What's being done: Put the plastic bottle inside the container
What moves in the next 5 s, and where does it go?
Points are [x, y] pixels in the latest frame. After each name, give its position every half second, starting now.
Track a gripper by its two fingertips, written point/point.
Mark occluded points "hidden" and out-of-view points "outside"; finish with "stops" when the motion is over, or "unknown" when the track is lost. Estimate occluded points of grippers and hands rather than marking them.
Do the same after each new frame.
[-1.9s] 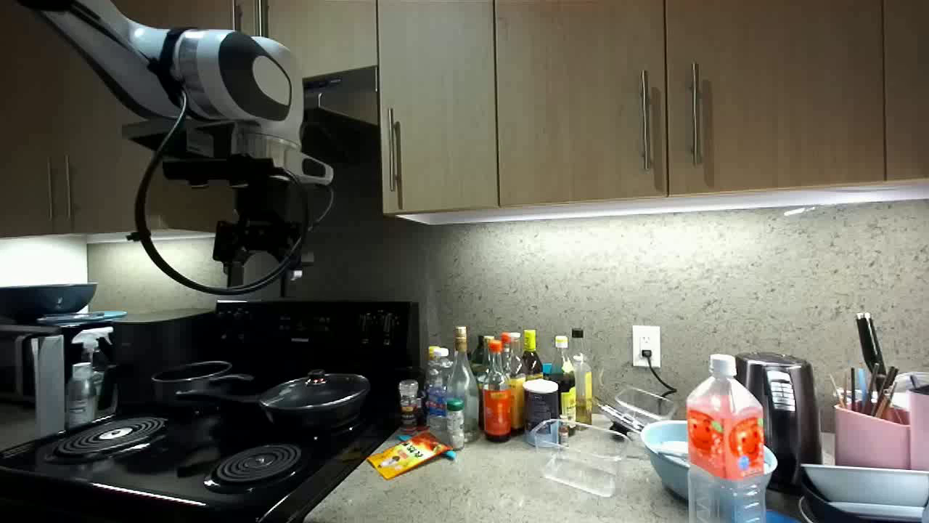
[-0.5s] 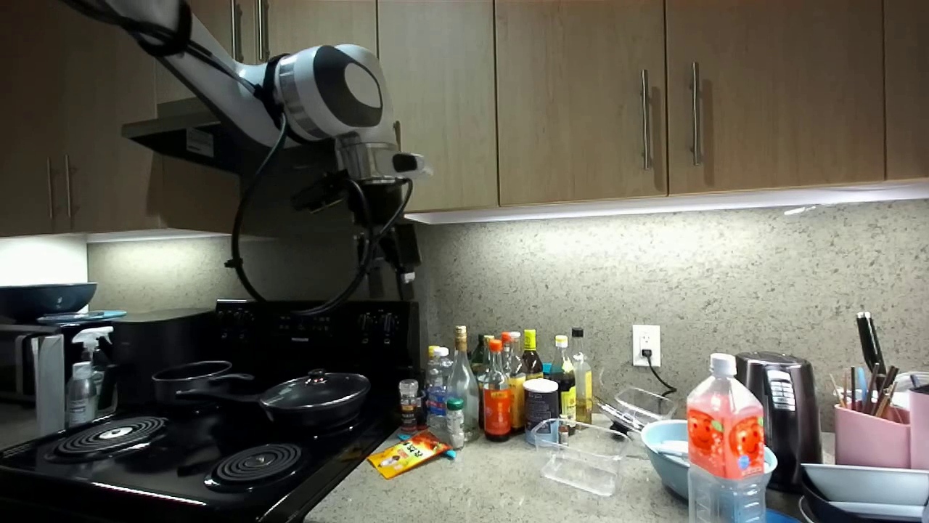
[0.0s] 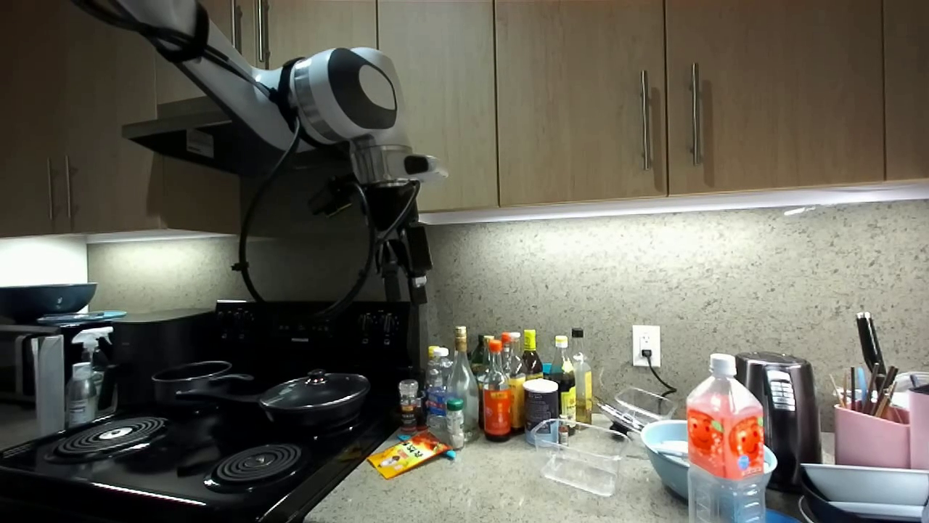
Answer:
gripper: [419, 304]/[397, 301] [476, 322]/[456, 317] [558, 357]/[538, 349] [561, 360]/[545, 352] [608, 387]/[604, 377] [623, 389]/[618, 378] [639, 387]/[625, 372] [649, 388]/[637, 369] [699, 392]/[698, 370] [700, 392]/[700, 370] [672, 410]/[664, 387]

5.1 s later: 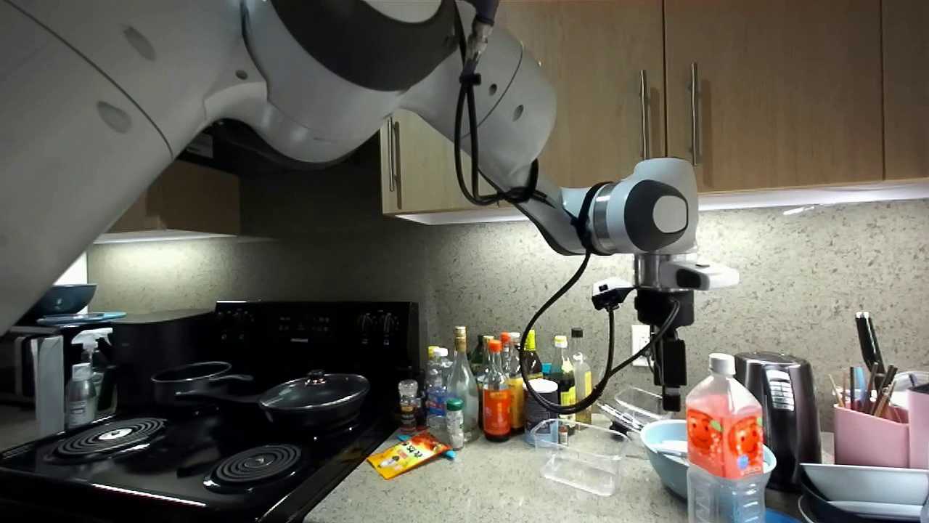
gripper: [671, 410]/[663, 388] [687, 415]/[680, 393] [703, 411]/[696, 389] [703, 389]/[696, 366] [691, 362]/[686, 339] [693, 378]/[693, 356] [700, 374]/[700, 352] [715, 389]/[717, 367] [711, 388]/[713, 367] [705, 390]/[706, 372] [702, 388]/[704, 367]

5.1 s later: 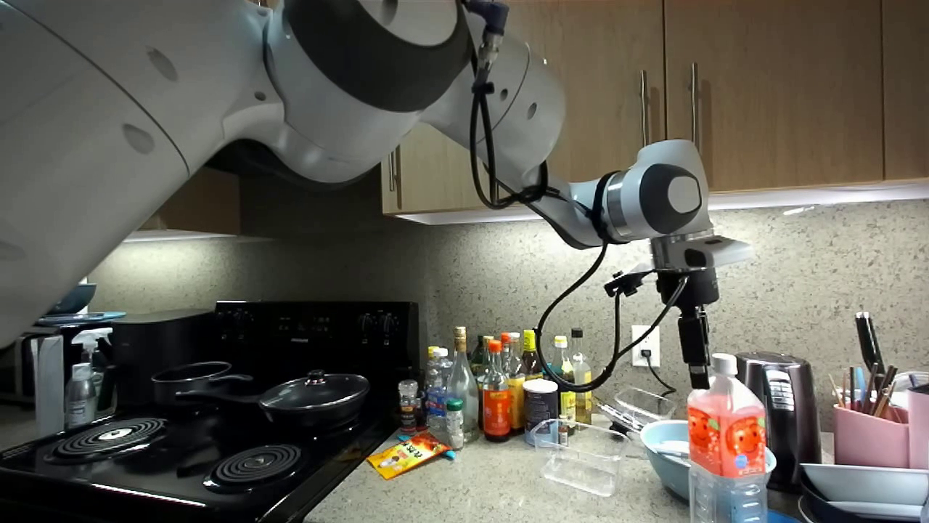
gripper: [702, 388]/[704, 367] [707, 389]/[709, 367] [713, 391]/[715, 370] [711, 390]/[711, 379] [708, 389]/[710, 371] [708, 387]/[710, 365] [715, 389]/[717, 366] [715, 391]/[717, 369] [723, 389]/[725, 366] [728, 392]/[730, 374] [727, 383]/[727, 374]

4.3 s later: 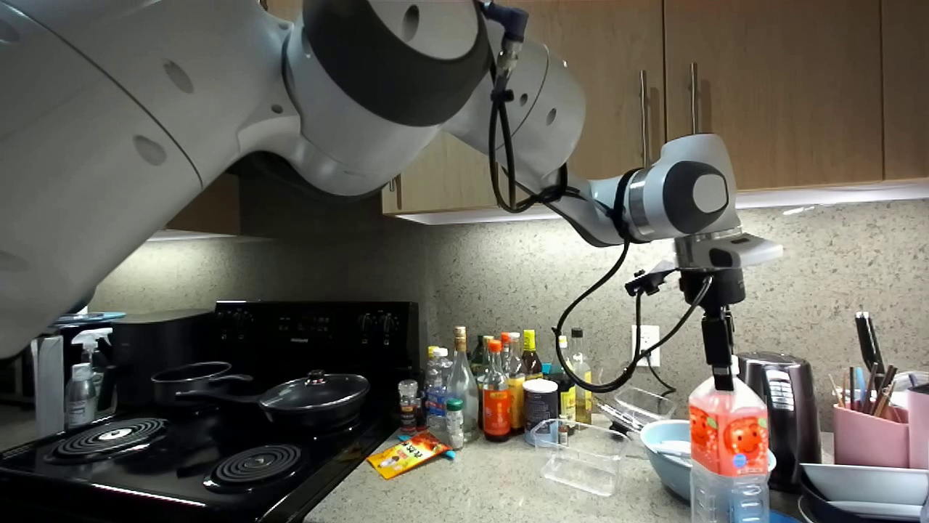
plastic bottle with orange label: [729, 452] [724, 449] [718, 447] [708, 441] [679, 423] [650, 405] [629, 391] [612, 382] [597, 382] [586, 409] [576, 433]
clear plastic container: [581, 458] [581, 458] [581, 458] [581, 458] [581, 458] [581, 458] [581, 458] [581, 458] [581, 458] [575, 468] [570, 477]
gripper: [726, 390]/[728, 367] [728, 390]/[729, 377] [725, 383]/[726, 374] [707, 362]/[709, 354] [685, 302]/[687, 294] [651, 318]/[653, 310] [624, 323]/[626, 316] [607, 316]/[607, 309] [594, 319]/[592, 312] [577, 359]/[576, 352] [579, 361]/[577, 355]

